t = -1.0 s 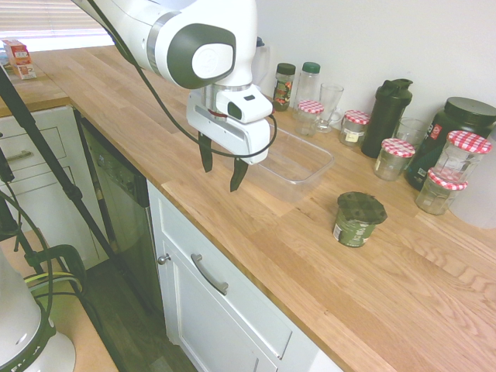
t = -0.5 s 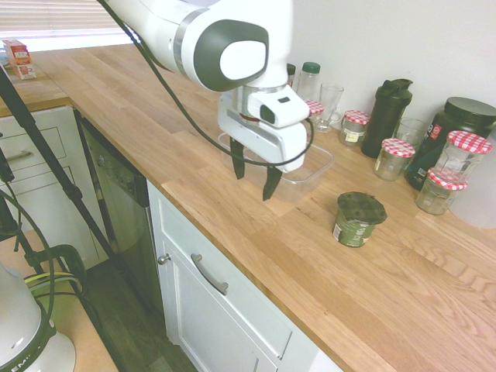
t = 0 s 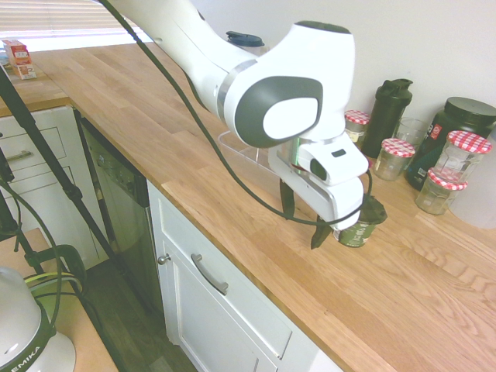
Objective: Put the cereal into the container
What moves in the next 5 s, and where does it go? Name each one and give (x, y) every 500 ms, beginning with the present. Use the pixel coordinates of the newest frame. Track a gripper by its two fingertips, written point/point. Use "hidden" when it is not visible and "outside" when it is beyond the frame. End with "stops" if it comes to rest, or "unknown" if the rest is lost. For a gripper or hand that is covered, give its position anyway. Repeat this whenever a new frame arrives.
green cereal cup: (359, 219) (359, 219) (358, 219) (358, 218) (342, 199) (312, 163) (285, 133) (271, 138) (269, 143) (270, 147) (270, 147)
gripper: (315, 245)/(291, 218) (335, 253)/(313, 226) (354, 244)/(333, 217) (365, 240)/(344, 213) (371, 230)/(352, 206) (354, 151)/(334, 135) (294, 147)/(278, 135) (282, 152)/(266, 141) (279, 155)/(263, 144) (281, 159)/(264, 147) (268, 165)/(248, 152)

